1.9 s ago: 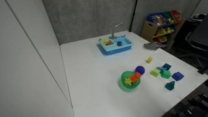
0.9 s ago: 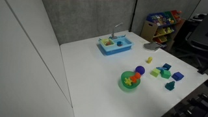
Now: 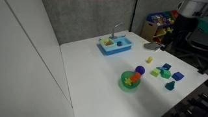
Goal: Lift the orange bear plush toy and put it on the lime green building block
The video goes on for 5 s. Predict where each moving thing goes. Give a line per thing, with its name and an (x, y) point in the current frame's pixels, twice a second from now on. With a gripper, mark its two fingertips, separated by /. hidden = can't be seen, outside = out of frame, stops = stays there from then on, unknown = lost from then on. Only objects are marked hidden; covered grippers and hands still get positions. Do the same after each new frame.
orange bear plush toy: (136, 77) (136, 77) (136, 77) (136, 77) (136, 77) (135, 78) (135, 78) (135, 76) (134, 74) (134, 69) (146, 57)
gripper: (173, 47)/(163, 50) (162, 57)/(152, 60) (161, 59)/(151, 62) (156, 66)/(147, 69) (148, 69)/(140, 72) (144, 71)/(136, 74) (140, 74)/(136, 76) (139, 75)/(137, 76) (136, 74)/(135, 74) (137, 66)/(136, 66) (150, 53)/(148, 54)

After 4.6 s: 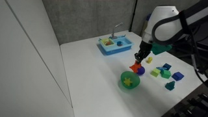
orange bear plush toy: (136, 67) (149, 56) (160, 56) (167, 61) (167, 65) (163, 66) (159, 66) (158, 67) stops
gripper: (139, 63)/(138, 64) (152, 52)/(151, 53) (165, 53)/(163, 53) (172, 57)/(170, 58) (171, 61)/(170, 62) (166, 62)/(164, 63) (161, 62)/(160, 62) (161, 63)/(160, 64) (160, 64)/(159, 64) (159, 64)/(157, 65) (161, 61)/(154, 64)

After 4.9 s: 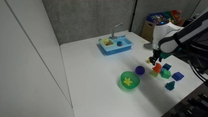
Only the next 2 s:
gripper: (160, 62)/(154, 65) (168, 57)/(158, 61) (180, 54)/(167, 57) (195, 43)/(181, 47) (205, 28)/(191, 31)

